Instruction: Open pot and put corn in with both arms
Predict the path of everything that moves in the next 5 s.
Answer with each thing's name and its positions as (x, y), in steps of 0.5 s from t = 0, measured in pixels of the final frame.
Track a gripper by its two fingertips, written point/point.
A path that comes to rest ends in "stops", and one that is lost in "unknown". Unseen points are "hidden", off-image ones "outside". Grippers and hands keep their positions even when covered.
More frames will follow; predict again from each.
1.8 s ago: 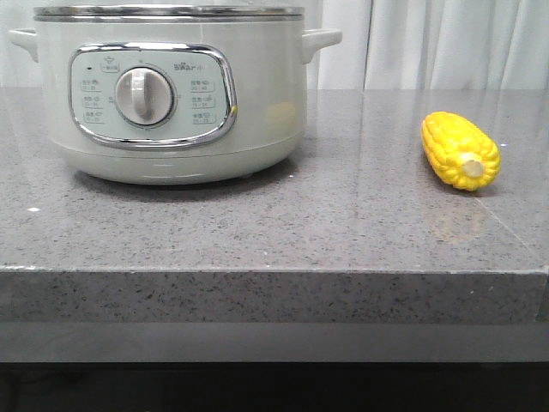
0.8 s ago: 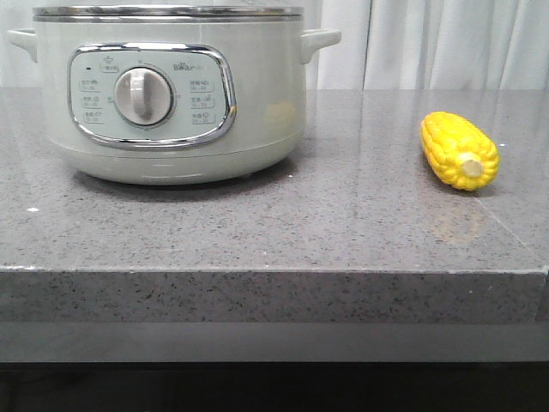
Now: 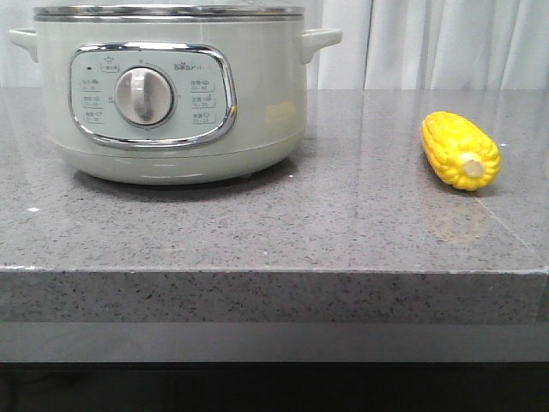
glass pot lid with metal rim: (169, 9) (169, 9) (169, 9) (169, 9) (169, 9) hidden hidden (93, 16) (59, 16) (36, 15) (37, 15)
yellow corn cob: (461, 150) (461, 150) (461, 150) (461, 150) (461, 150) (461, 150) (461, 150) (461, 150) (461, 150) (460, 131) (459, 99)

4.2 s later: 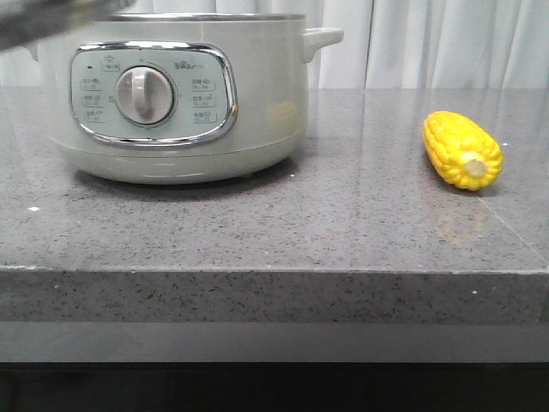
yellow corn cob: (461, 150) (460, 118) (458, 85) (457, 53) hidden (201, 13) hidden hidden hidden hidden hidden
right gripper: outside outside outside (421, 45)/(471, 36) outside (169, 18)/(223, 17) (175, 8)/(228, 12) outside outside outside outside

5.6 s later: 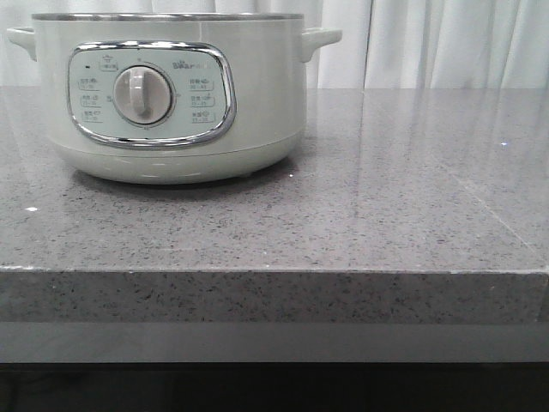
glass pot lid with metal rim: hidden hidden (157, 2) (168, 5) stops

